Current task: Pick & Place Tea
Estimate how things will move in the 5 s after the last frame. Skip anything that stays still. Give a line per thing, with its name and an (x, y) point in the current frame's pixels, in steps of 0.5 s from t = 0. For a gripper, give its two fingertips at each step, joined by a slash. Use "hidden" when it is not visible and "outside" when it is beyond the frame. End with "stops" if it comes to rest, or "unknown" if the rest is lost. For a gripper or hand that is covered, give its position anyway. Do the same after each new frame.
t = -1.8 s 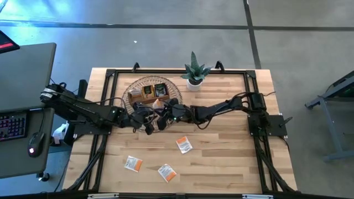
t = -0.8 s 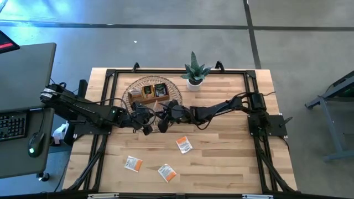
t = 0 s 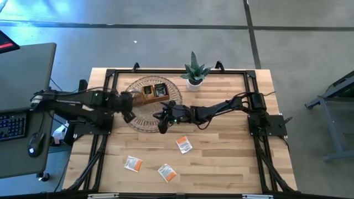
robot's left gripper: (130, 105)/(130, 105) (131, 104)/(131, 104) (129, 103)/(129, 103) (129, 93)/(129, 93) (125, 90)/(126, 91) (126, 90)/(126, 91) (129, 88)/(130, 89) (134, 107)/(134, 107) (141, 125)/(141, 125) (141, 119)/(141, 119) (141, 116)/(141, 117)
robot's right gripper: (153, 115)/(154, 115) (152, 116)/(153, 116) (152, 116)/(153, 116) (152, 116)/(153, 116) (153, 116)/(153, 116) (153, 116)/(153, 116) (153, 116)/(153, 116) (152, 121)/(153, 120) (145, 143)/(145, 138) (137, 163)/(136, 161) (141, 163)/(141, 163)

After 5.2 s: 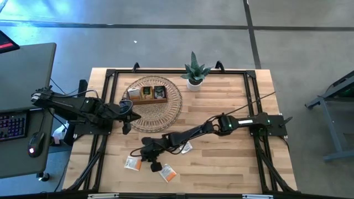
white and orange tea packet: (133, 163) (142, 156) (150, 149) (153, 146) (153, 146) (154, 146) (154, 145) (154, 144) hidden hidden hidden
robot's left gripper: (141, 116)/(141, 117) (139, 123)/(139, 124) (138, 128)/(138, 129) (140, 128)/(140, 128) (143, 138)/(144, 142) (146, 142)/(147, 146) (148, 143)/(149, 146) (148, 144)/(149, 144) (139, 118)/(139, 118) (127, 94)/(127, 94) (128, 92)/(128, 92)
robot's right gripper: (142, 161)/(142, 161) (155, 154)/(155, 154) (162, 151)/(162, 151) (159, 151)/(159, 151) (160, 151)/(160, 151) (159, 150)/(159, 150) (159, 150)/(159, 150) (159, 151)/(159, 151) (162, 149)/(162, 147) (169, 154)/(169, 152) (169, 155)/(168, 152)

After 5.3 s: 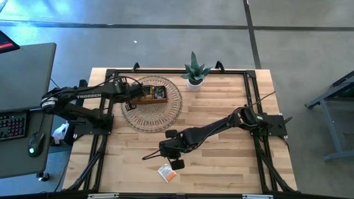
white and orange tea packet: (167, 173) (167, 173) (167, 173) (167, 173) (167, 173) (167, 173) (159, 149) (150, 121) (143, 108) (136, 95) (135, 93)
robot's left gripper: (129, 91)/(129, 92) (131, 93)/(133, 97) (155, 117)/(155, 121) (154, 141)/(153, 146) (140, 134)/(141, 138) (133, 121)/(134, 125) (133, 121)/(134, 125) (134, 118)/(135, 123) (134, 114)/(135, 119) (133, 112)/(134, 116) (136, 111)/(137, 116)
robot's right gripper: (169, 155)/(168, 152) (168, 155)/(168, 152) (182, 153)/(182, 152) (176, 157)/(175, 156) (164, 168)/(164, 164) (166, 168)/(166, 163) (166, 167)/(166, 166) (151, 123)/(151, 123) (138, 99)/(138, 99) (137, 95)/(137, 95) (137, 92)/(137, 92)

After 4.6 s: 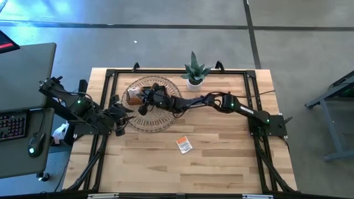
robot's left gripper: (134, 111)/(135, 116) (136, 111)/(137, 116) (137, 110)/(137, 115) (129, 103)/(131, 107) (128, 104)/(130, 107) (139, 103)/(140, 104) (139, 98)/(139, 99) (141, 98)/(142, 99) (148, 113)/(148, 114) (153, 120)/(153, 121) (153, 120)/(153, 121)
robot's right gripper: (138, 94)/(138, 94) (137, 93)/(137, 93) (136, 94)/(137, 91) (136, 94)/(137, 90) (153, 92)/(154, 91) (163, 101)/(163, 101) (168, 110)/(168, 110) (165, 116)/(165, 116) (166, 143)/(166, 142) (183, 157)/(187, 154) (189, 156)/(193, 154)

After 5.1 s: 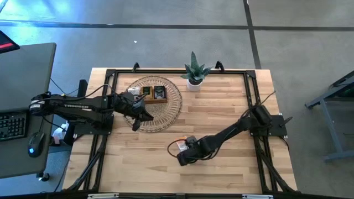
white and orange tea packet: (184, 145) (182, 142) (179, 139) (179, 139) (175, 143) (166, 129) (164, 125) (161, 122) (159, 119) stops
robot's left gripper: (153, 119)/(153, 120) (153, 118)/(153, 120) (154, 118)/(153, 119) (153, 118)/(153, 120) (153, 120)/(152, 121) (149, 119)/(150, 120) (153, 118)/(153, 119) (160, 110)/(160, 116) (161, 111)/(161, 118) (162, 110)/(163, 117) (162, 113)/(163, 119)
robot's right gripper: (187, 155)/(191, 153) (186, 145)/(190, 144) (183, 130)/(186, 129) (182, 134)/(184, 133) (179, 137)/(179, 137) (168, 126)/(168, 126) (164, 120)/(164, 120) stops

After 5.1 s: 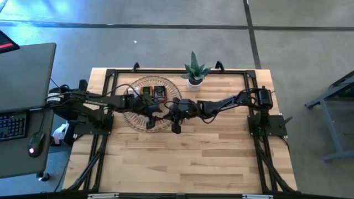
white and orange tea packet: (160, 119) (160, 119) (160, 119) (152, 112) (140, 102) (133, 96) stops
robot's left gripper: (162, 112)/(163, 119) (163, 115)/(163, 121) (164, 117)/(164, 119) (159, 117)/(159, 117) (138, 96)/(138, 96) (131, 94)/(131, 94) (131, 92)/(131, 92) (131, 92)/(132, 92) (127, 88)/(130, 89) (129, 82)/(131, 84) (128, 85)/(129, 88)
robot's right gripper: (163, 118)/(163, 118) (163, 118)/(163, 118) (163, 118)/(163, 118) (163, 118)/(163, 115) (164, 120)/(164, 118) (161, 116)/(162, 113) (161, 115)/(161, 112) (160, 114)/(160, 112) (160, 114)/(160, 111) (159, 120)/(160, 117) (139, 112)/(139, 112)

